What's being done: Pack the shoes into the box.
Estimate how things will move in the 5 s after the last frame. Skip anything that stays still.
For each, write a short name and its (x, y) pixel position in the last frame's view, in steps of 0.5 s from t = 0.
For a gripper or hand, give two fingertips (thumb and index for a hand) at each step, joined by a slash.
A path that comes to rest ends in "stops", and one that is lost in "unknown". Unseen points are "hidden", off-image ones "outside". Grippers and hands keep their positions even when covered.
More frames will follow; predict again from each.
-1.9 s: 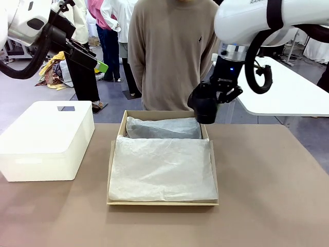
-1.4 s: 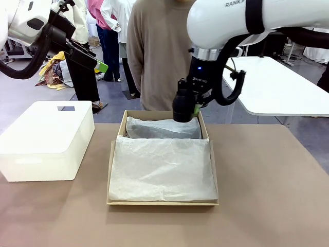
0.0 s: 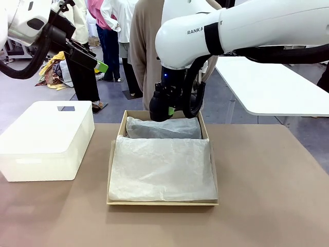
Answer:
black leather shoe: (169, 103) (168, 108) (166, 112) (165, 117) (163, 123) (162, 128) (162, 131) (161, 140) stops
robot's right gripper: (170, 115)/(169, 114) (158, 119)/(157, 118) (151, 121)/(151, 120) (147, 126)/(147, 125) (146, 131)/(146, 130) (144, 137)/(144, 136) (144, 139)/(144, 138) (144, 137)/(143, 129) (146, 131)/(145, 117) stops

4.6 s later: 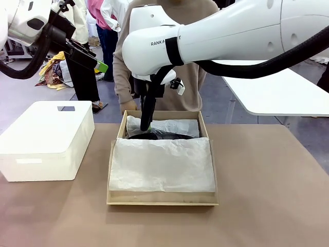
black leather shoe: (161, 140) (161, 140) (161, 140) (162, 138) (163, 135) (163, 133) (164, 133) (162, 139) (162, 139) hidden hidden
white tissue paper: (162, 165) (162, 165) (162, 165) (163, 164) (163, 163) (163, 162) (163, 162) (163, 162) (162, 162) (167, 138) (166, 124)
hand on the left: (137, 112)/(133, 117) (141, 107)/(137, 113) (146, 105)/(143, 111) (149, 109)/(145, 117) (151, 113)/(145, 124) (153, 118)/(145, 131) (157, 125)/(150, 132) (156, 139)/(150, 146) (153, 147)/(147, 161) (155, 127)/(149, 131) (160, 111)/(161, 117)
robot's right gripper: (146, 129)/(146, 116) (146, 130)/(146, 116) (157, 122)/(151, 109) (208, 112)/(185, 103) (240, 109)/(213, 105) (239, 112)/(212, 107) (239, 112)/(212, 107) (248, 110)/(222, 111) (256, 105)/(243, 114) (254, 112)/(254, 125) (255, 112)/(255, 125)

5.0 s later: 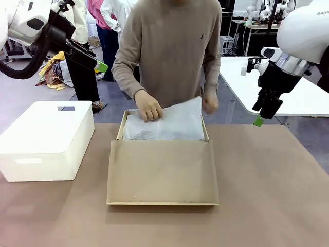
hand on the left: (160, 111)/(161, 117) (155, 113)/(145, 122) (155, 79)/(150, 93) (154, 107)/(151, 111) outside outside outside outside outside outside outside
hand on the right: (203, 105)/(209, 114) (168, 103)/(172, 119) (186, 88)/(193, 92) (207, 123)/(211, 128) (206, 122)/(208, 128) outside outside outside outside outside outside
robot's right gripper: (255, 112)/(255, 125) (246, 113)/(253, 128) (232, 123)/(242, 135) (235, 130)/(240, 134) (234, 131)/(235, 131) (234, 131)/(234, 131) (233, 135)/(233, 135) (228, 146)/(228, 146) (221, 154)/(221, 154) (216, 164)/(217, 164) (211, 168)/(211, 168)

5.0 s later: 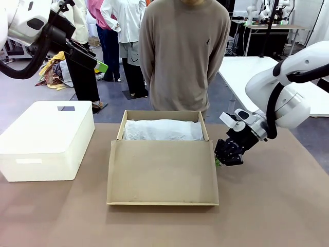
cardboard shoebox with hinged lid: (162, 158) (162, 155) (162, 153) (162, 147) (162, 136) (162, 128) (162, 121) (162, 130) (162, 137) stops
robot's right gripper: (211, 168)/(211, 168) (208, 171)/(208, 171) (209, 169)/(209, 169) (207, 158)/(208, 158) (210, 145)/(210, 145) (210, 129)/(210, 129) (208, 120)/(208, 120) (206, 115)/(206, 115) (205, 114)/(205, 114) stops

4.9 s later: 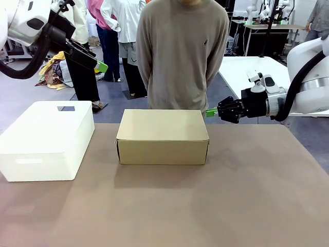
robot's left gripper: (106, 70)/(95, 58) (106, 70)/(95, 58) (106, 71)/(96, 59) (115, 79)/(107, 74) (124, 87)/(123, 86) (128, 87)/(128, 87) (128, 88)/(128, 88) (134, 95)/(134, 95) (144, 98)/(144, 98) (152, 106)/(152, 106) (153, 106)/(153, 106)
robot's right gripper: (206, 114)/(206, 114) (214, 105)/(214, 106) (220, 106)/(218, 114) (229, 102)/(225, 115) (233, 102)/(228, 117) (233, 101)/(228, 116) (234, 101)/(228, 116) (241, 96)/(230, 106) (252, 87)/(236, 98) (256, 92)/(240, 103) (256, 92)/(241, 103)

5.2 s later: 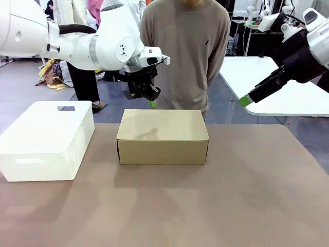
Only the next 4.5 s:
hand on the left: outside outside outside outside outside (117, 122)/(123, 128) (118, 122)/(123, 128) (116, 122)/(123, 128) (113, 119)/(117, 125) (111, 113)/(110, 122)
hand on the right: outside outside outside outside (235, 127)/(232, 133) (232, 124)/(228, 130) (235, 115)/(229, 125) (236, 111)/(228, 123) (239, 115)/(233, 123) (227, 114)/(226, 123)
robot's left gripper: (155, 106)/(154, 106) (159, 111)/(159, 111) (163, 114)/(163, 114) (162, 112)/(162, 112) (156, 100)/(156, 100) (157, 102)/(157, 102) (157, 102)/(157, 102) (155, 100)/(154, 100) (135, 102)/(134, 101) (128, 109)/(119, 103)

